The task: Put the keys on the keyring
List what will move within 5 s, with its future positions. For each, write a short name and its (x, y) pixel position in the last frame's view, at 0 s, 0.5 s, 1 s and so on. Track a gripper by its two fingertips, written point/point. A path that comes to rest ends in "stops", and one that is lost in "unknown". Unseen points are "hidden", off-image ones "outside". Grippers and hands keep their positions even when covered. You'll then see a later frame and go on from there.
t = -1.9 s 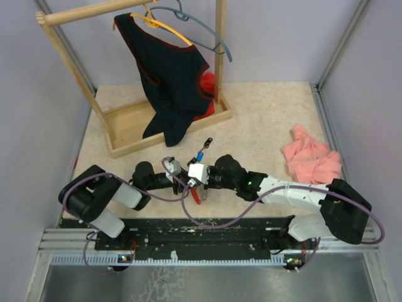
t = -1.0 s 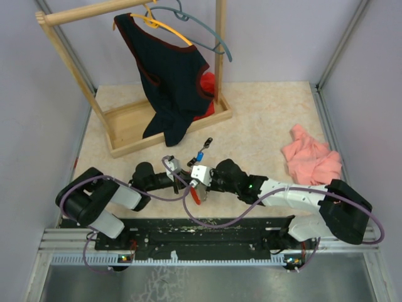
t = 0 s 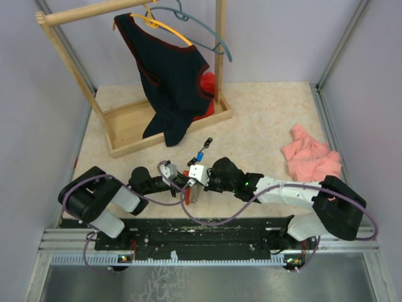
robot's right gripper: (207, 180)/(207, 179) (205, 178)/(205, 177) (204, 177)/(204, 176) (203, 177)/(203, 176) (204, 178)/(204, 177) (208, 180)/(208, 179) (208, 182)/(209, 182) (208, 185)/(208, 185) (207, 191)/(207, 191) (205, 194)/(206, 193) (205, 183)/(206, 182)

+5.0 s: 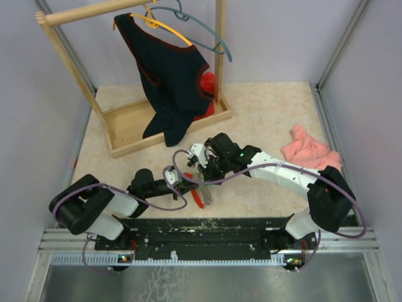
robot's left gripper: (199, 185)/(199, 185) (199, 183)/(200, 188) (201, 183)/(202, 187) (202, 185)/(202, 185) (201, 184)/(201, 184) (204, 189)/(204, 189) (202, 183)/(202, 184) (201, 186)/(202, 191) (200, 189)/(202, 194) (198, 190)/(201, 196) (193, 185)/(198, 189)
robot's right gripper: (205, 183)/(205, 182) (205, 185)/(205, 184) (205, 186)/(205, 185) (205, 186)/(206, 185) (211, 185)/(211, 184) (210, 190)/(210, 189) (211, 184)/(211, 183) (209, 186)/(209, 185) (212, 184)/(212, 183) (219, 183)/(222, 178) (211, 187)/(213, 184)

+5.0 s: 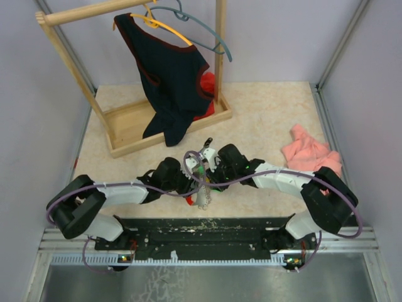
metal keyring with red handle and coloured tags: (201, 190) (201, 190) (199, 189) (198, 187) (197, 186) (197, 184) (197, 183) (197, 183) (196, 179) stops
robot's left gripper: (193, 185)/(198, 189) (193, 184)/(198, 189) (193, 184)/(198, 189) (192, 185)/(196, 190) (195, 184)/(197, 189) (199, 185)/(200, 190) (203, 181)/(203, 184) (204, 183)/(204, 183) (201, 182)/(201, 182) (201, 185)/(201, 185) (201, 185)/(201, 185)
robot's right gripper: (211, 187)/(213, 184) (209, 190)/(210, 188) (206, 192)/(207, 191) (206, 189)/(206, 189) (207, 188)/(207, 187) (205, 183)/(205, 183) (204, 183)/(204, 182) (204, 182)/(204, 181) (209, 184)/(210, 180) (206, 182)/(207, 178) (203, 185)/(203, 181)

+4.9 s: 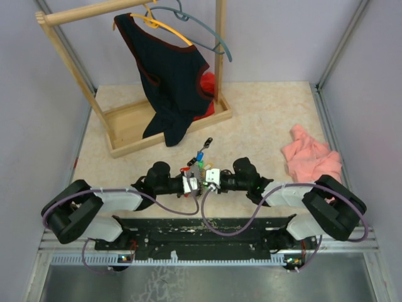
robot's right gripper: (203, 185)/(203, 180) (202, 185)/(202, 183) (201, 184)/(201, 184) (202, 181)/(202, 181) (201, 181)/(201, 180) (200, 182)/(200, 182) (201, 182)/(201, 182) (204, 181)/(205, 175) (207, 144)/(212, 139) (205, 147)/(209, 142) (205, 146)/(207, 144)

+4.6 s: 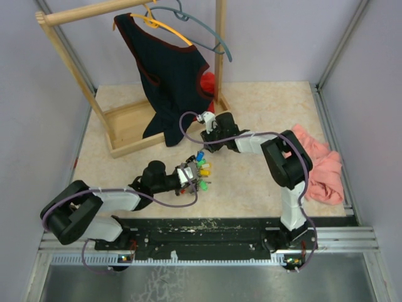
key with black tag: (206, 146) (206, 147) (208, 150) (226, 163) (228, 170) (221, 173) (220, 174) (223, 172) (231, 166) (230, 172) (222, 177)
robot's right gripper: (205, 148)/(209, 144) (206, 145)/(207, 144) (212, 150)/(212, 150) (228, 163)/(228, 163) (229, 168)/(230, 168) (225, 168)/(229, 167) (216, 169)/(225, 162) (217, 169)/(225, 162) (230, 161)/(240, 157) (230, 171)/(241, 167) (220, 179)/(229, 175)

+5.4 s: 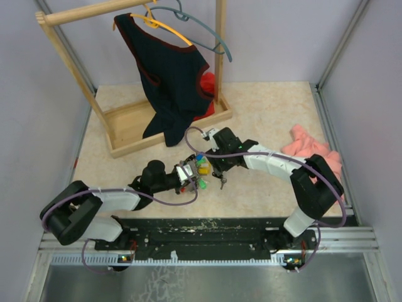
robot's right gripper: (215, 171)/(225, 164) (213, 175)/(221, 167) (227, 169)/(237, 164) (233, 180)/(242, 175) (227, 176)/(231, 170) (225, 178)/(225, 170) (222, 180)/(221, 173) (222, 178)/(222, 177) (220, 171)/(220, 170) (220, 168)/(221, 167) (219, 163)/(229, 156)

